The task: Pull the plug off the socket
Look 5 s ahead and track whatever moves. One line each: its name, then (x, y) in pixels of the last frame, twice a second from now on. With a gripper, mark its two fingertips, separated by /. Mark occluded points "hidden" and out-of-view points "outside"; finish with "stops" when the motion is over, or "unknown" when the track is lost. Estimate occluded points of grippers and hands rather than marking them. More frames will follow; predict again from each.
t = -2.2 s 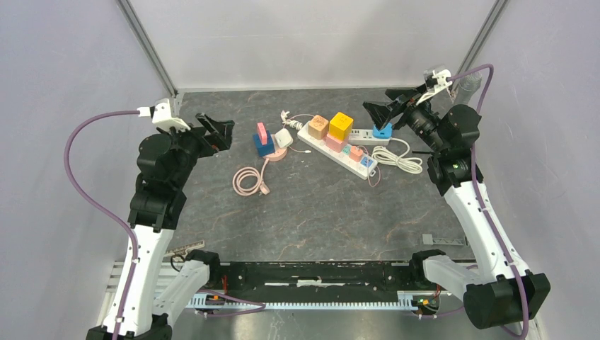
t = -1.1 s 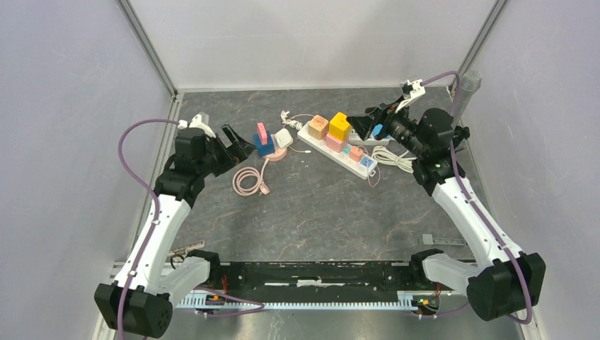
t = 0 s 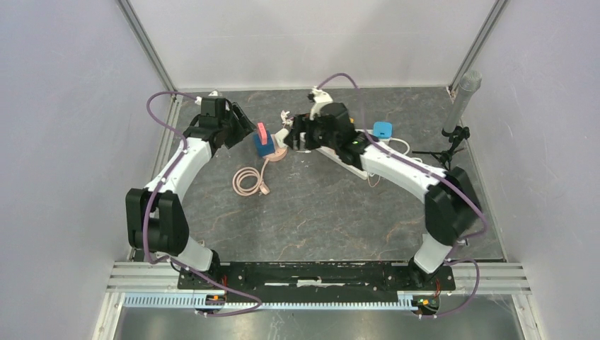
pink plug: (262, 133) hidden (264, 135) (273, 143) hidden (288, 163) (290, 165) stops
white plug adapter: (283, 139) hidden hidden hidden hidden (306, 165) (309, 167) (313, 170) stops
blue cube adapter: (263, 145) (264, 145) (267, 147) (278, 160) (286, 172) (286, 172) (290, 174) (294, 178) stops
round pink socket with cord: (275, 148) (275, 148) (277, 151) (289, 164) (297, 175) (298, 175) (300, 177) (304, 180) stops
robot's left gripper: (241, 137)/(255, 127) (228, 143)/(243, 131) (228, 147)/(244, 134) (241, 169)/(255, 156) (252, 177)/(265, 166) (263, 180)/(275, 171) (273, 177)/(283, 170) (280, 181)/(288, 175) stops
robot's right gripper: (285, 140)/(303, 136) (252, 138)/(267, 132) (263, 134)/(267, 133) (281, 157)/(284, 156) (280, 166)/(293, 162) (283, 158)/(289, 156) (291, 165)/(294, 164) stops

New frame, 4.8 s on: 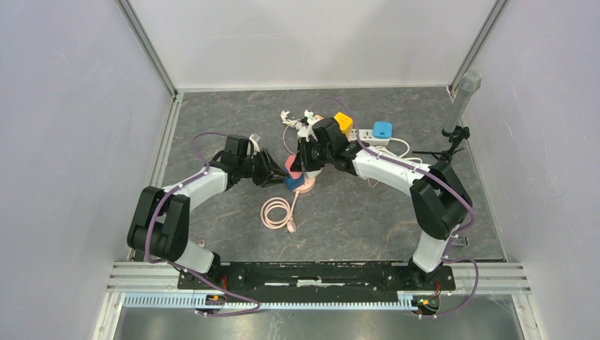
pink plug: (293, 167) (294, 167) (294, 164) (298, 160) (325, 173) (348, 204) (371, 214) (381, 214) stops
robot's left gripper: (282, 181)/(288, 177) (283, 180)/(288, 177) (284, 180)/(289, 176) (283, 180)/(289, 175) (273, 168)/(289, 158) (238, 145)/(260, 134) (229, 143)/(252, 132) (246, 149)/(267, 140) (250, 155)/(271, 146) (270, 174)/(292, 167) (276, 180)/(295, 170)
robot's right gripper: (292, 169)/(295, 168) (294, 169)/(296, 168) (293, 166)/(296, 165) (294, 157)/(297, 156) (319, 161)/(322, 159) (345, 210)/(348, 208) (370, 215)/(373, 215) (374, 212)/(390, 215) (375, 197)/(393, 200) (346, 157)/(358, 151) (315, 167)/(332, 163)

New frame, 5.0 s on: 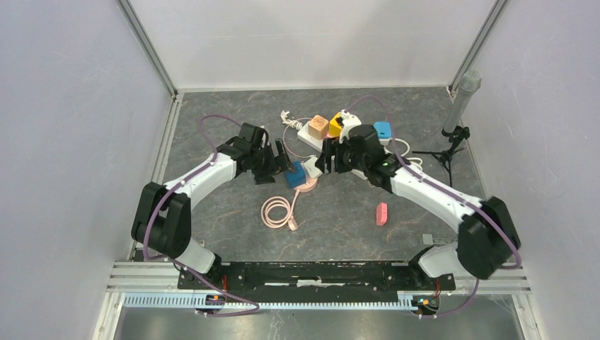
robot's left gripper: (275, 180)/(295, 170) (277, 180)/(294, 172) (279, 180)/(293, 172) (278, 179)/(295, 172) (282, 177)/(300, 169) (288, 182)/(301, 177) stops
robot's right gripper: (316, 164)/(333, 160) (310, 170)/(327, 166) (306, 170)/(317, 168) (314, 176)/(317, 176) (307, 172)/(316, 170) (311, 174)/(314, 173) stops

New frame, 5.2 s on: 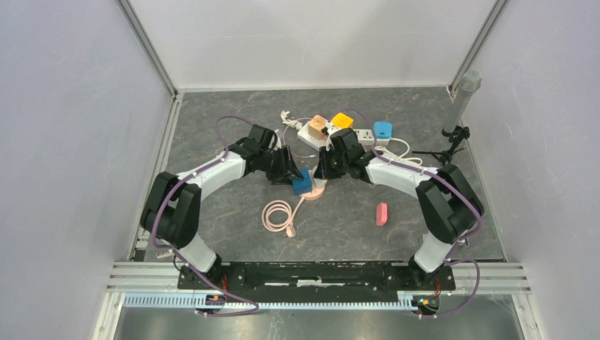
white plug adapter: (320, 176) (320, 176) (320, 176) (320, 176) (318, 172) (316, 164) (328, 170) (354, 195) (364, 209) (364, 216) (359, 217)
robot's left gripper: (291, 184)/(302, 180) (291, 184)/(301, 180) (291, 184)/(301, 180) (291, 184)/(301, 180) (291, 185)/(301, 181) (292, 184)/(302, 180) (286, 181)/(303, 175) (285, 175)/(307, 169) (284, 174)/(305, 168) stops
robot's right gripper: (314, 176)/(317, 175) (314, 176)/(317, 176) (314, 176)/(316, 175) (313, 176)/(316, 175) (311, 172)/(314, 172) (309, 164)/(312, 163) (327, 169)/(330, 168) (351, 195)/(354, 194) (363, 211)/(367, 211) (358, 211)/(371, 211) (353, 195)/(367, 194)

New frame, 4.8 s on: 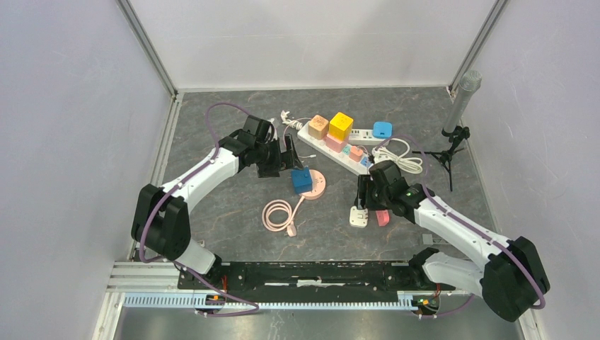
robot's left gripper: (280, 174)/(302, 168) (276, 170)/(298, 164) (276, 165)/(298, 158) (291, 179)/(315, 174) (293, 178)/(312, 175) (291, 179)/(311, 183) (290, 184)/(309, 186) stops
robot's right gripper: (355, 202)/(370, 202) (341, 190)/(355, 187) (327, 180)/(338, 177) (328, 181)/(340, 179) (328, 183)/(339, 180) (319, 193)/(330, 189) (318, 189)/(328, 187) (317, 190)/(325, 188) stops

